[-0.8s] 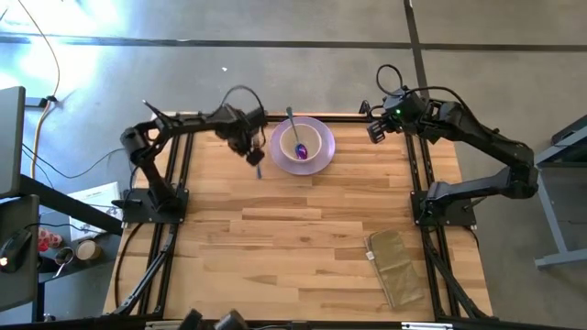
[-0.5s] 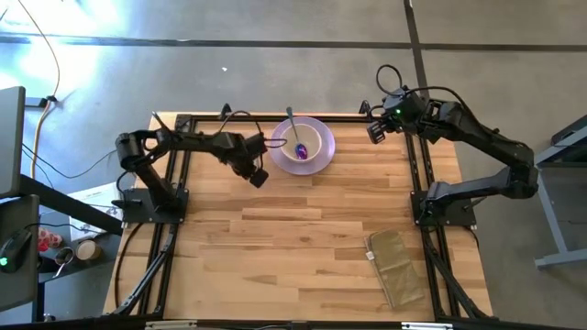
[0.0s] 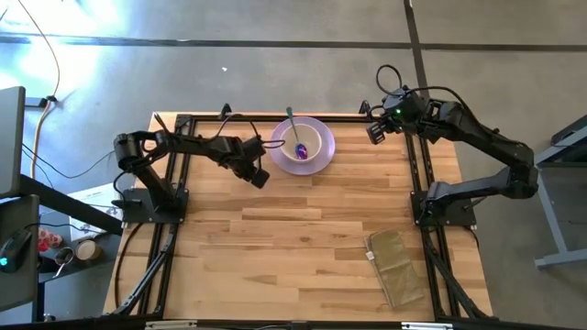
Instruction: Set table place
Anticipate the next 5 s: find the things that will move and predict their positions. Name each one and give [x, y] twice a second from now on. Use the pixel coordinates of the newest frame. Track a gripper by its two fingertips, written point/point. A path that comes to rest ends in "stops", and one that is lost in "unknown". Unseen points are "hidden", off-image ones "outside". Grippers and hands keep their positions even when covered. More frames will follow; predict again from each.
robot's left gripper: [252, 177]/[252, 177] [256, 174]/[256, 174] [250, 160]/[250, 160] [249, 141]/[249, 141] [249, 144]/[249, 144] [255, 135]/[255, 135] [249, 137]/[249, 137] [253, 139]/[253, 139] [256, 138]/[256, 138] [252, 136]/[252, 136] [246, 139]/[246, 139]
robot's right gripper: [381, 116]/[381, 116] [381, 116]/[381, 116] [381, 116]/[381, 116] [380, 116]/[380, 116] [379, 115]/[379, 115] [379, 115]/[379, 115] [379, 115]/[379, 115] [379, 115]/[379, 115] [379, 115]/[379, 115] [379, 114]/[379, 114] [385, 130]/[385, 130]

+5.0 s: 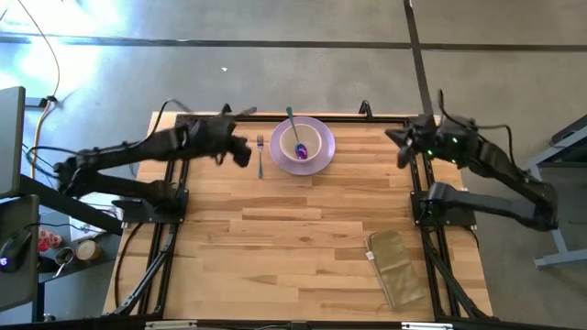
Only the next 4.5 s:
robot's left gripper: [246, 139]/[246, 139] [249, 184]/[249, 184] [241, 190]/[241, 190] [228, 183]/[228, 183] stops
robot's right gripper: [385, 130]/[385, 130] [379, 151]/[379, 151] [378, 157]/[378, 157] [373, 160]/[373, 160] [370, 162]/[370, 162] stops

